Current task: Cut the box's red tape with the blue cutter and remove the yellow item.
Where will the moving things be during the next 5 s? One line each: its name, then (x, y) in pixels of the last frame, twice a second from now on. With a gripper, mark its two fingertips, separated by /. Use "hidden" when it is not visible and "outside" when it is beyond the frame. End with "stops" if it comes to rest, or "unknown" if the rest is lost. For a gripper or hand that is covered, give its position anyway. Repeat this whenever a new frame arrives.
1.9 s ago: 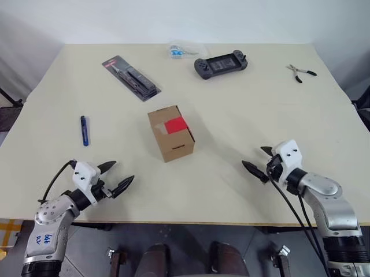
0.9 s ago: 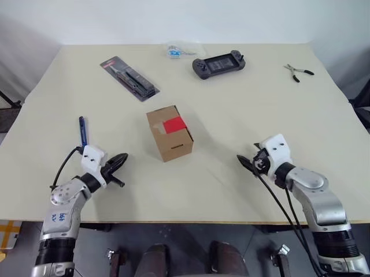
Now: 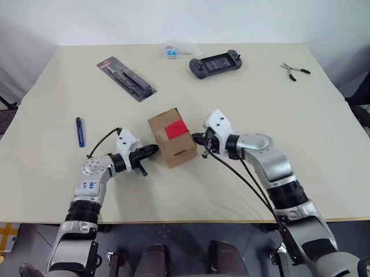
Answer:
cardboard box with red tape: (173, 138) (194, 153) (197, 151) (200, 150) (210, 158) stops
left gripper: (158, 145)/(159, 147) (187, 168)/(187, 171) (177, 144)/(178, 146) (175, 133)/(176, 135) (184, 140)/(185, 143) (158, 125)/(165, 134) (103, 135)/(124, 144) (52, 138)/(81, 136) (65, 131)/(92, 129) (75, 135)/(83, 134) (83, 136)/(87, 137)
right gripper: (191, 137)/(192, 134) (213, 145)/(214, 143) (226, 160)/(227, 158) (226, 168)/(228, 165) (233, 176)/(234, 174) (265, 157)/(275, 147) (246, 141)/(259, 120) (227, 137)/(238, 113) (224, 140)/(235, 117) (226, 142)/(237, 119) (226, 142)/(238, 119)

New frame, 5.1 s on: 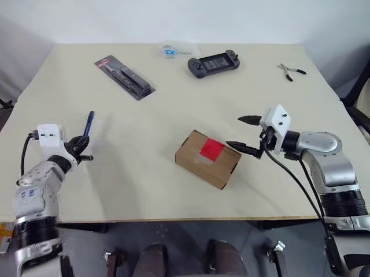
blue cutter: (88, 128) (132, 164) (148, 193) (149, 192) (146, 192) (146, 194) (146, 194) (145, 194) (143, 183) (140, 159) (147, 130)
left gripper: (84, 136)/(88, 137) (121, 168)/(123, 172) (137, 190)/(137, 197) (136, 192)/(137, 197) (135, 192)/(135, 198) (135, 194)/(135, 200) (135, 194)/(135, 200) (135, 193)/(135, 199) (133, 184)/(134, 189) (129, 162)/(131, 166) (135, 135)/(139, 140)
right gripper: (226, 142)/(238, 119) (201, 148)/(208, 120) (158, 182)/(157, 179) (165, 191)/(164, 188) (160, 194)/(159, 190) (164, 191)/(163, 187) (162, 191)/(161, 188) (156, 192)/(154, 189) (154, 182)/(154, 174) (160, 154)/(162, 134) (167, 124)/(173, 102)

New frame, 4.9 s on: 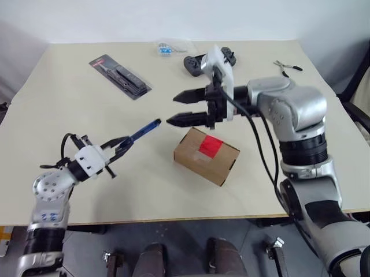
blue cutter: (142, 132) (169, 124) (178, 123) (182, 123) (180, 121) (200, 110) (224, 106) (224, 114) (223, 122) (223, 129) (222, 130)
left gripper: (130, 137)/(134, 141) (157, 128)/(160, 133) (165, 127)/(168, 132) (168, 129)/(170, 134) (134, 113)/(149, 133) (147, 118)/(163, 139) (194, 142)/(197, 148) (197, 144)/(199, 148) (200, 146)/(201, 149) stops
right gripper: (166, 121)/(173, 99) (167, 133)/(173, 115) (169, 133)/(173, 123) (172, 131)/(173, 126) (179, 123)/(180, 119) (199, 114)/(201, 108) (220, 110)/(221, 104) (220, 118)/(222, 111) (221, 126)/(222, 119) (221, 132)/(222, 125) (220, 133)/(222, 126)

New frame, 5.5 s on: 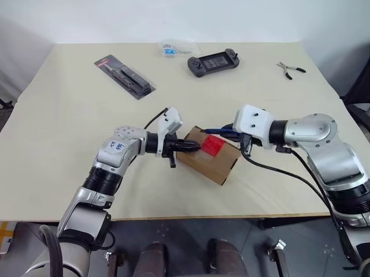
blue cutter: (221, 131) (223, 130) (223, 130) (228, 132) (229, 133) (233, 137) (236, 140) (237, 142) (246, 148) (259, 131) (262, 135)
left gripper: (200, 145)/(201, 148) (200, 145)/(201, 148) (200, 145)/(201, 148) (200, 145)/(201, 148) (201, 145)/(201, 148) (201, 144)/(202, 147) (202, 145)/(202, 148) (201, 146)/(200, 149) (202, 144)/(201, 147) (201, 142)/(200, 145) (212, 127)/(211, 130)
right gripper: (220, 134)/(221, 128) (221, 134)/(222, 127) (222, 134)/(224, 126) (226, 135)/(227, 128) (225, 137)/(227, 130) (231, 140)/(232, 133) (235, 143)/(236, 136) (235, 146)/(237, 139) (243, 151)/(245, 145) (256, 135)/(258, 128) (261, 146)/(269, 140)

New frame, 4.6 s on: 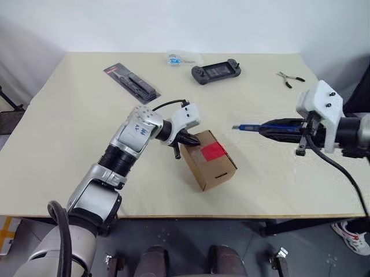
cardboard box with red tape: (208, 160) (212, 159) (209, 159) (212, 159) (197, 160) (180, 162) (170, 163) (165, 164) (165, 164) (166, 163) (169, 165)
blue cutter: (262, 128) (262, 137) (261, 138) hidden hidden hidden (259, 137) (254, 138) stops
left gripper: (201, 142)/(199, 145) (215, 123)/(214, 126) (176, 126)/(176, 129) (186, 156)/(186, 158) (176, 153)/(175, 156) (162, 153)/(161, 155) (144, 148)/(143, 151) (177, 136)/(176, 138) (172, 149)/(172, 151) (172, 147)/(171, 149) (170, 147)/(170, 149)
right gripper: (258, 132)/(260, 125) (261, 149)/(271, 143) (262, 148)/(282, 134) (234, 151)/(235, 149) (216, 154)/(217, 152) (200, 158)/(201, 156) (202, 155)/(203, 150) (188, 149)/(201, 129) (187, 168)/(198, 147) (182, 160)/(193, 138) (195, 178)/(204, 161)

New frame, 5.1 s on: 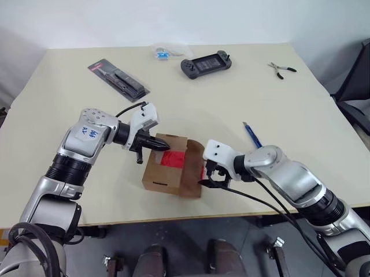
cardboard box with red tape: (170, 165) (171, 165) (169, 166) (168, 166) (180, 159) (195, 151) (193, 150) (190, 149) (192, 148) (198, 150) (204, 151)
round yellow item: hidden hidden hidden hidden hidden hidden (175, 148) (174, 147) (177, 147) (182, 149) (187, 152)
left gripper: (170, 147)/(169, 149) (169, 147)/(168, 149) (166, 147)/(166, 149) (166, 147)/(166, 149) (170, 146)/(170, 149) (174, 145)/(174, 147) (170, 127)/(170, 130) (167, 133)/(167, 136) (169, 140)/(169, 143) (172, 131)/(172, 134) (176, 122)/(176, 125)
right gripper: (198, 182)/(206, 166) (199, 177)/(214, 164) (181, 167)/(185, 166) (183, 166)/(185, 166) (193, 154)/(195, 152) (204, 136)/(205, 135) (207, 133)/(208, 131) (207, 131)/(208, 129) (210, 132)/(211, 130) (214, 136)/(216, 134) (219, 139)/(221, 138)

